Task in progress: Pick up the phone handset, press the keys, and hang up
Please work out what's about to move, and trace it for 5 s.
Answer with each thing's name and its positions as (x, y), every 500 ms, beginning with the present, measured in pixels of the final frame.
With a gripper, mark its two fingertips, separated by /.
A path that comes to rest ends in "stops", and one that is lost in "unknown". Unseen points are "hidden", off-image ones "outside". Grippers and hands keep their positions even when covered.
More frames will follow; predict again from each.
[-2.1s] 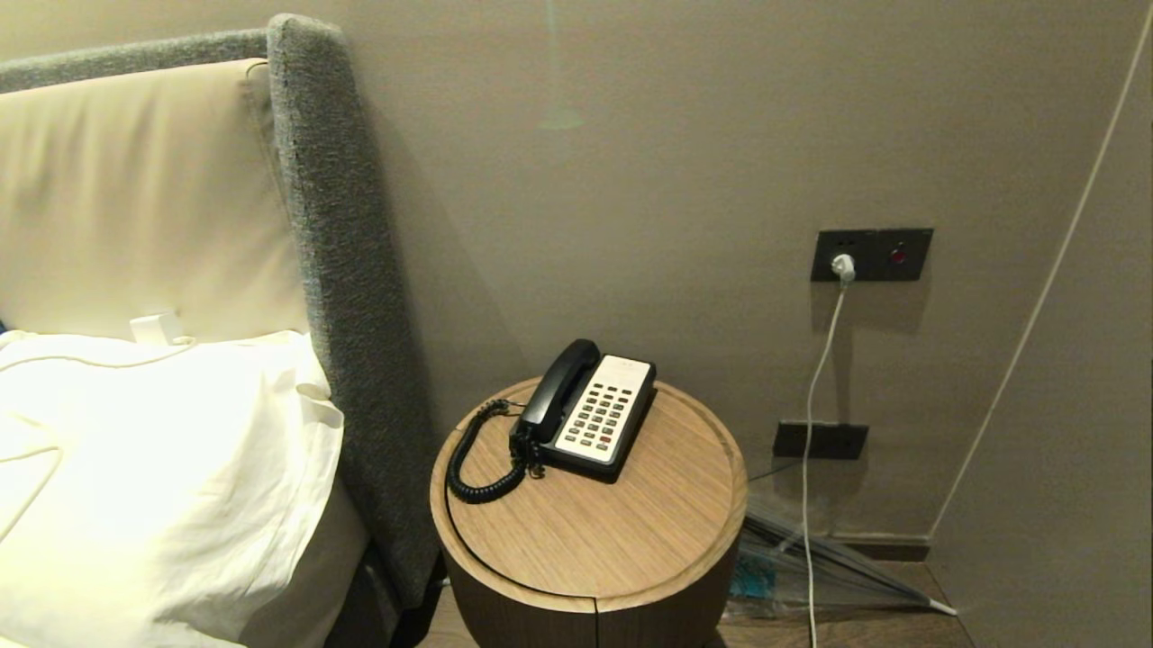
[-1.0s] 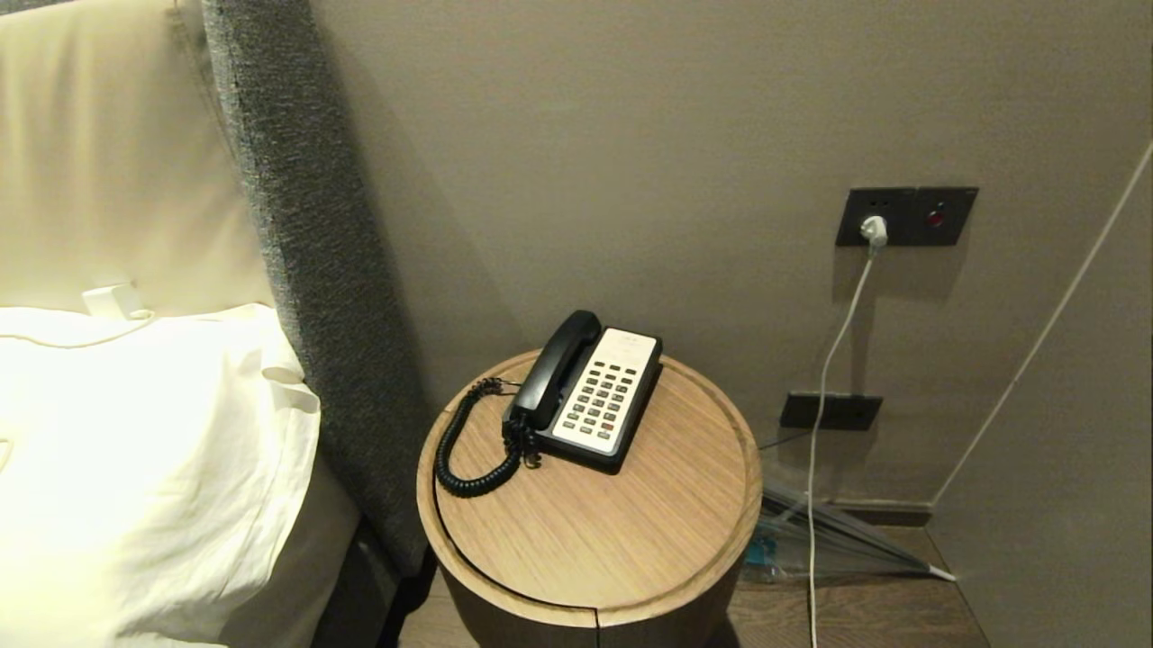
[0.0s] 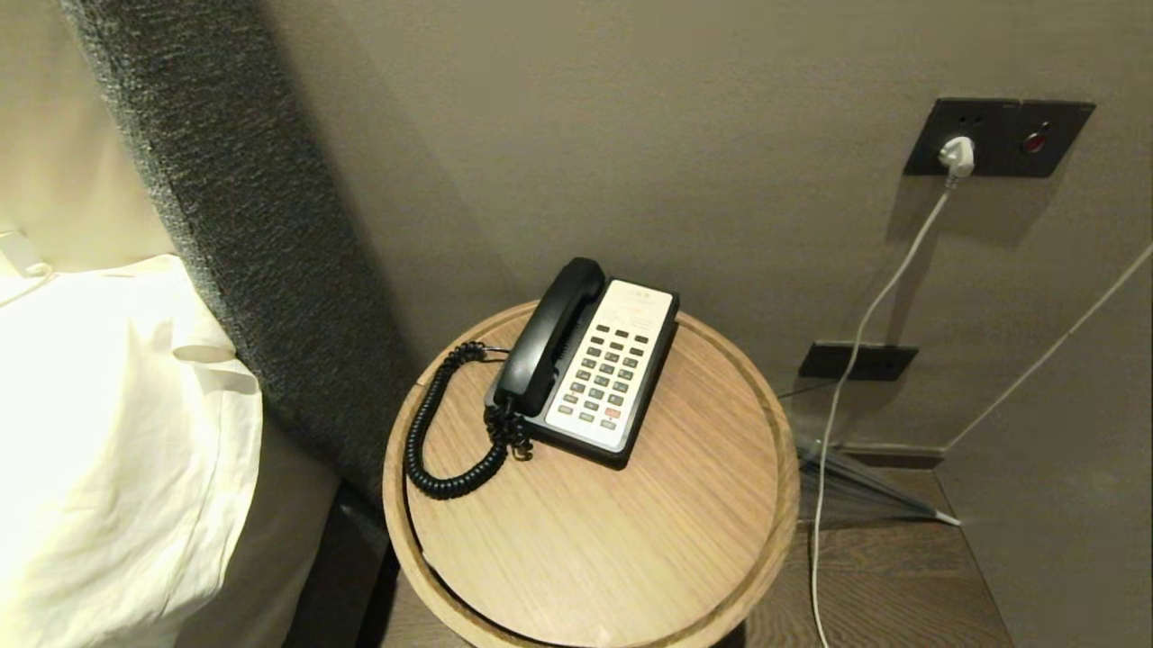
black phone handset: (548, 335) (545, 322) (541, 313) stops
robot's left gripper: outside outside outside outside (82, 291)/(86, 292) (403, 306)/(423, 312) (434, 292)/(503, 324) (468, 284)/(557, 331) (484, 285)/(578, 331) (507, 296)/(559, 322) (504, 298)/(542, 314)

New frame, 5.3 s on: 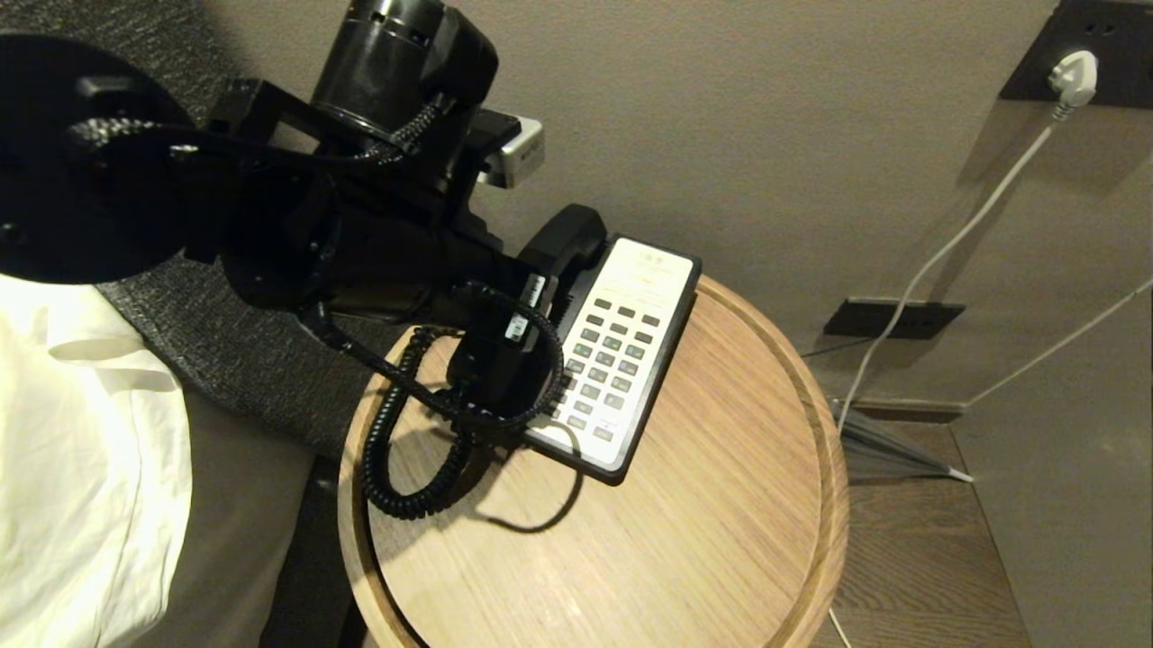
black phone handset: (531, 310) (441, 270) (335, 239) (203, 219) (71, 200) (29, 196) (22, 207) (22, 239) (29, 288) (32, 317) (32, 330)
robot's left gripper: (500, 286)/(539, 303) (447, 242)/(494, 252) (281, 251)/(333, 232) (63, 317)/(80, 271) outside outside outside outside outside outside outside
robot's right gripper: outside outside outside outside outside outside outside (1033, 259)/(1034, 258) (769, 281)/(771, 281) (685, 334)/(687, 334) (655, 334)/(657, 333)

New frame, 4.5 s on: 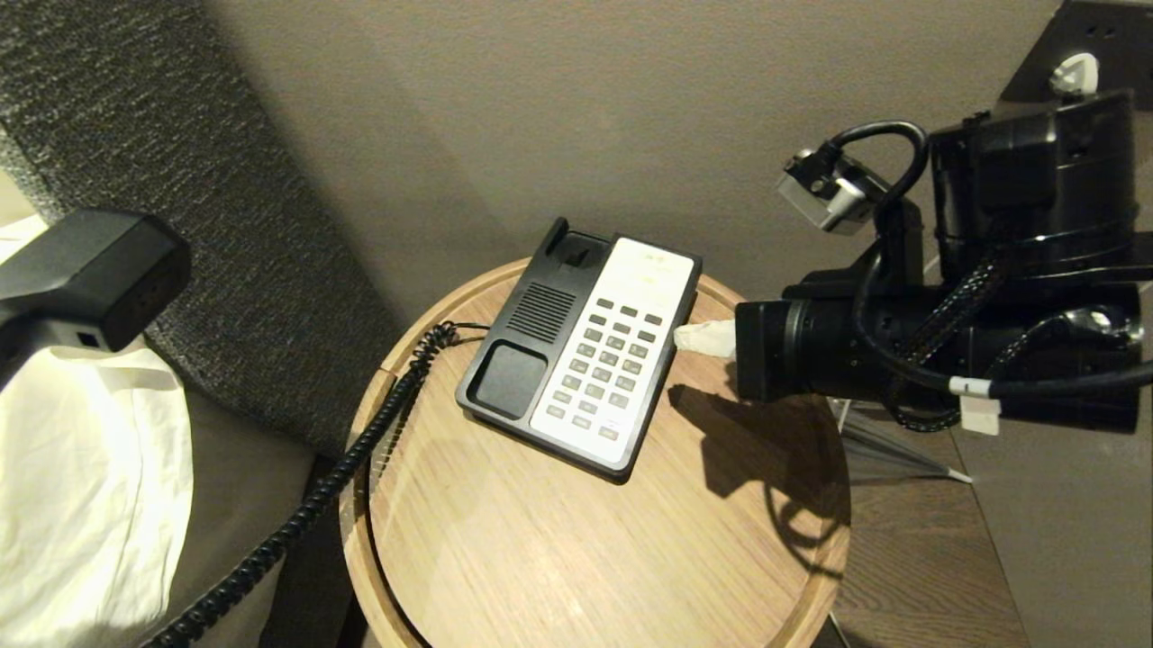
black phone handset: (32, 319) (32, 332) (32, 350) (32, 353) (31, 356) (30, 361) (29, 368) (29, 377) (29, 385) stops
robot's right gripper: (681, 336)/(683, 335) (655, 335)/(657, 335) (654, 348)/(656, 348) (650, 338)/(652, 338) (638, 350)/(640, 349) (632, 346)/(634, 346) (641, 346)/(643, 346) (649, 336)/(651, 336) (646, 342)/(648, 341) (642, 355)/(644, 354) (638, 362)/(640, 362)

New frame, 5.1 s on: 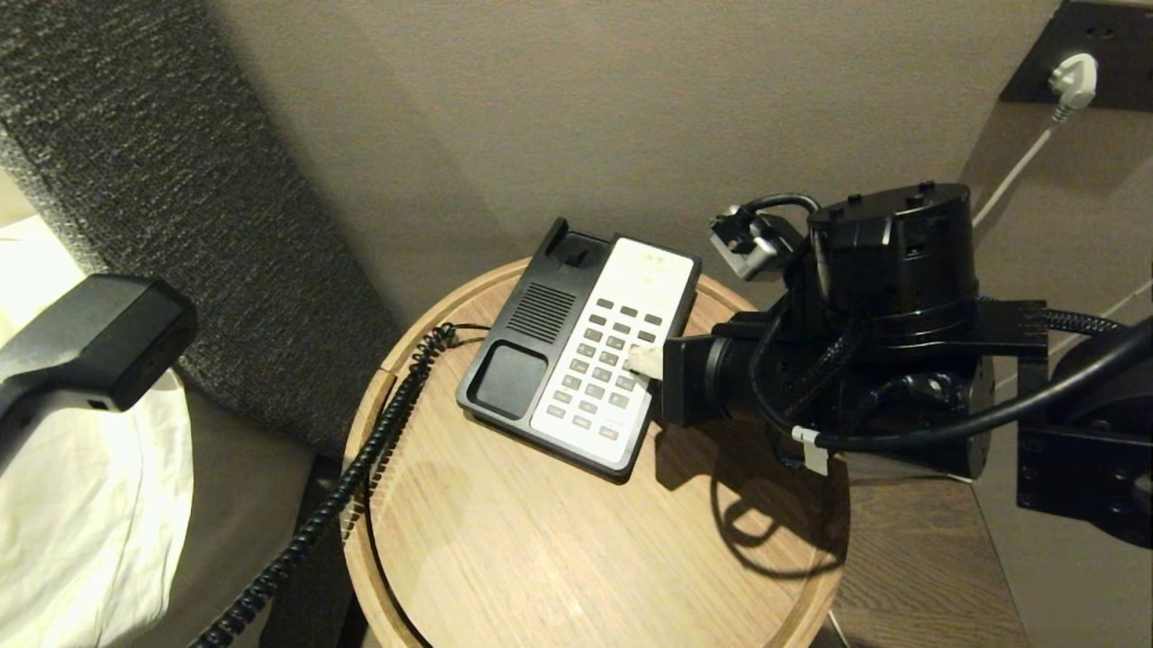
black phone handset: (29, 391) (29, 401) (29, 407) (29, 408) (31, 419) (32, 430) (32, 436) (34, 442) (38, 456) (43, 471) (43, 478)
robot's right gripper: (638, 365)/(640, 364) (642, 377)/(644, 376) (642, 370)/(644, 369) (631, 370)/(633, 370) (624, 408)/(626, 407) (621, 423)/(623, 423) (616, 431)/(618, 430) (615, 450)/(617, 449) (619, 438)/(621, 437) (634, 415)/(636, 415) (622, 422)/(624, 422)

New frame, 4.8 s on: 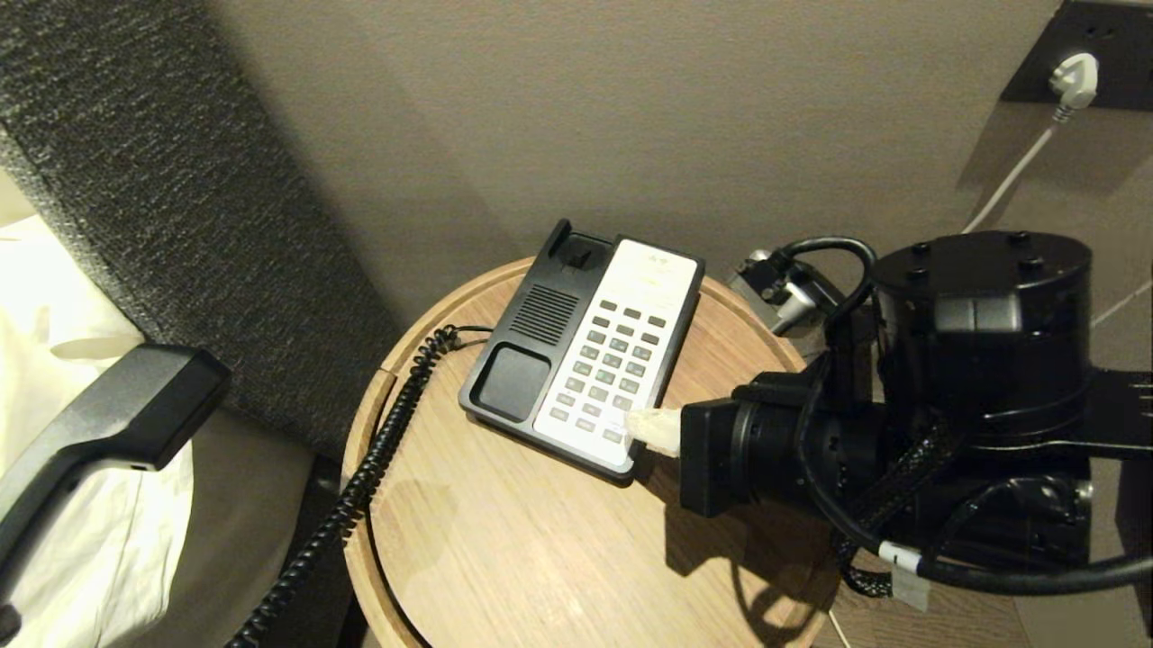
black phone handset: (45, 479) (40, 477) (38, 479) (33, 475) (32, 479) (32, 484) (97, 463) (261, 379) (442, 287) (513, 308) (538, 315)
robot's left gripper: outside outside outside outside outside outside (6, 589)/(0, 622) (256, 372)/(296, 391) (419, 266)/(465, 278) (491, 298)/(535, 313) (511, 292)/(554, 307)
robot's right gripper: (630, 420)/(632, 419) (617, 430)/(619, 429) (615, 435)/(617, 434) (613, 437)/(616, 436) (613, 434)/(615, 433) (616, 399)/(618, 399) (700, 381)/(702, 381) (886, 323)/(888, 323) (968, 342)/(970, 342) (992, 384)/(994, 384) (1010, 382)/(1012, 382)

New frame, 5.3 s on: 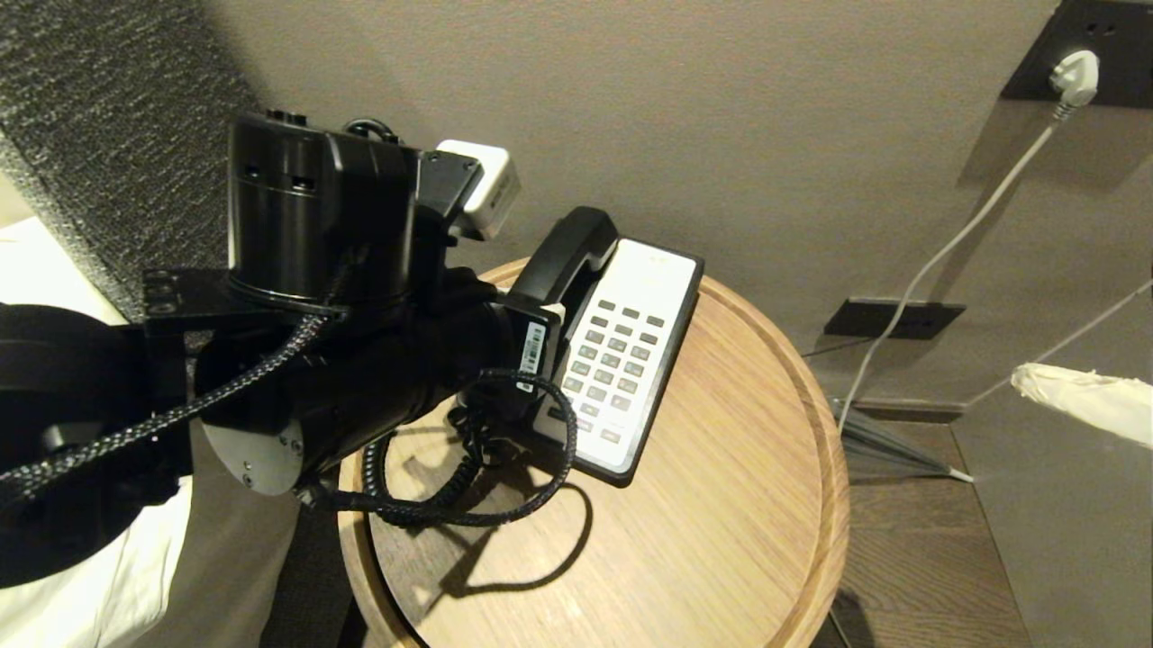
robot's left gripper: (513, 296)/(555, 310) (507, 296)/(549, 309) (515, 300)/(556, 313) (517, 305)/(562, 320) (488, 274)/(575, 298) (362, 217)/(452, 226) outside outside outside outside outside
robot's right gripper: (1016, 374)/(1018, 374) (1022, 367)/(1024, 367) (1022, 370)/(1024, 370) (1018, 371)/(1019, 371) (1011, 382)/(1013, 382) (941, 372)/(943, 372) (736, 357)/(738, 357) (638, 415)/(640, 414) (623, 432)/(626, 431) (624, 426)/(626, 425) (621, 419)/(623, 418)

